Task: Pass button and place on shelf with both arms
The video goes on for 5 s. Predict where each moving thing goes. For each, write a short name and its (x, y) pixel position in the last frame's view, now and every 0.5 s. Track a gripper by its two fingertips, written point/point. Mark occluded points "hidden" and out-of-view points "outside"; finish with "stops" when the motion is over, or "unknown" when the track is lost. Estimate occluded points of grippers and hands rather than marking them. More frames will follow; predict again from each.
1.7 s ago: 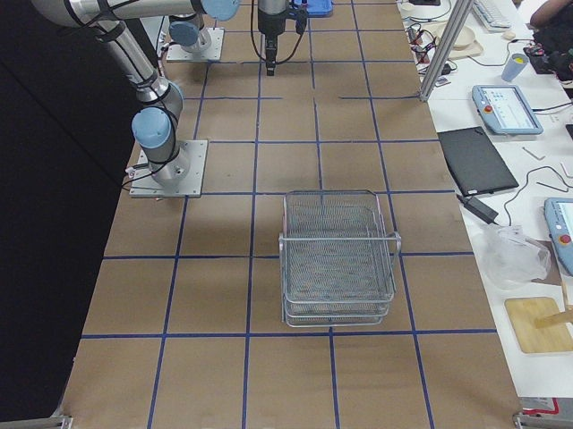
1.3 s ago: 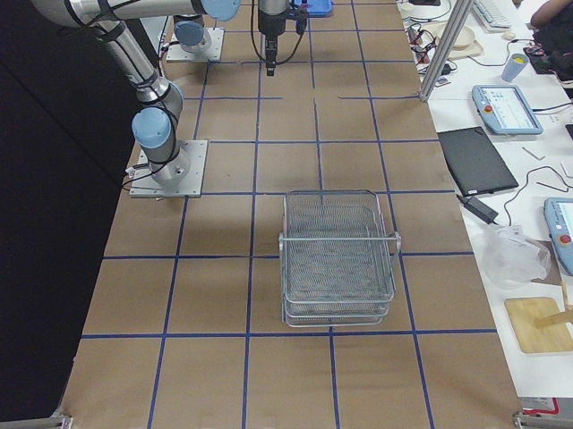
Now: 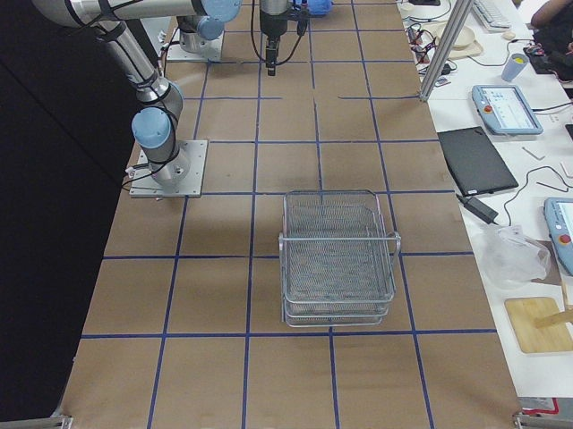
robot's left gripper: outside outside outside outside outside outside outside outside outside (295, 2)/outside (293, 4)/outside
robot's right gripper: (276, 57)/(271, 75) (279, 54)/(270, 72) (290, 45)/(276, 63) (306, 35)/(285, 51) (313, 34)/(289, 45) (318, 23)/(293, 33) (320, 20)/(294, 28) (324, 18)/(298, 23) (323, 19)/(296, 20) (318, 10)/(292, 11) (318, 10)/(292, 12)

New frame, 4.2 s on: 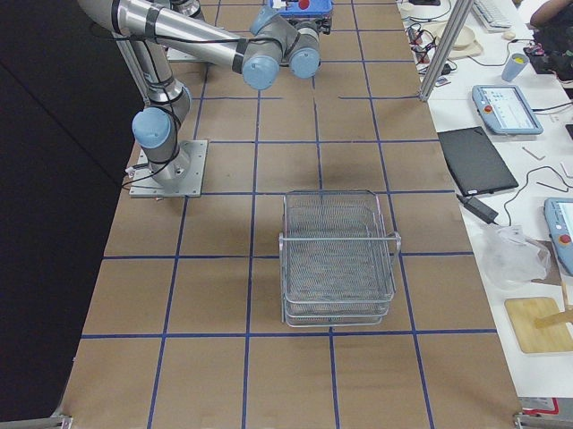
red push button: (303, 3) (300, 4) (298, 5) (296, 6) (295, 5) hidden hidden hidden hidden hidden (298, 54)
robot's right gripper: (322, 17)/(295, 18) (318, 8)/(292, 10) (315, 11)/(289, 13) (312, 9)/(286, 11) (307, 6)/(282, 7) (306, 6)/(281, 7) (300, 5)/(286, 6) (299, 5)/(288, 5) (301, 7)/(291, 8) (306, 22)/(296, 24) (302, 51)/(295, 58)

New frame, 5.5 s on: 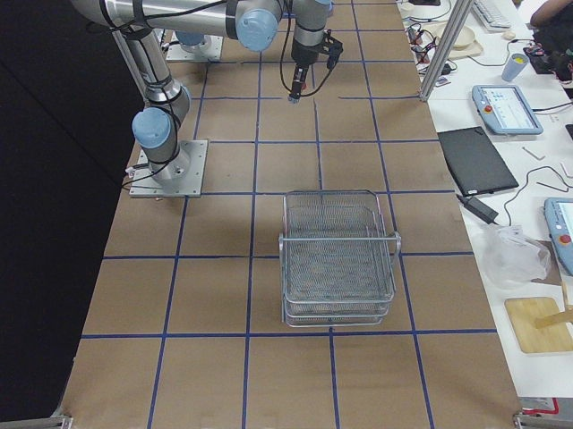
red push button: (297, 92) (314, 127) (331, 162) (345, 195) (342, 203) (337, 203) stops
robot's right gripper: (300, 95)/(298, 103) (313, 136)/(315, 144) (336, 167)/(339, 176) (346, 189)/(348, 198) (342, 197)/(344, 206) (336, 200)/(338, 210) (331, 195)/(334, 213) (316, 176)/(320, 201) (304, 117)/(304, 140) (292, 67)/(292, 85) (277, 60)/(274, 78)

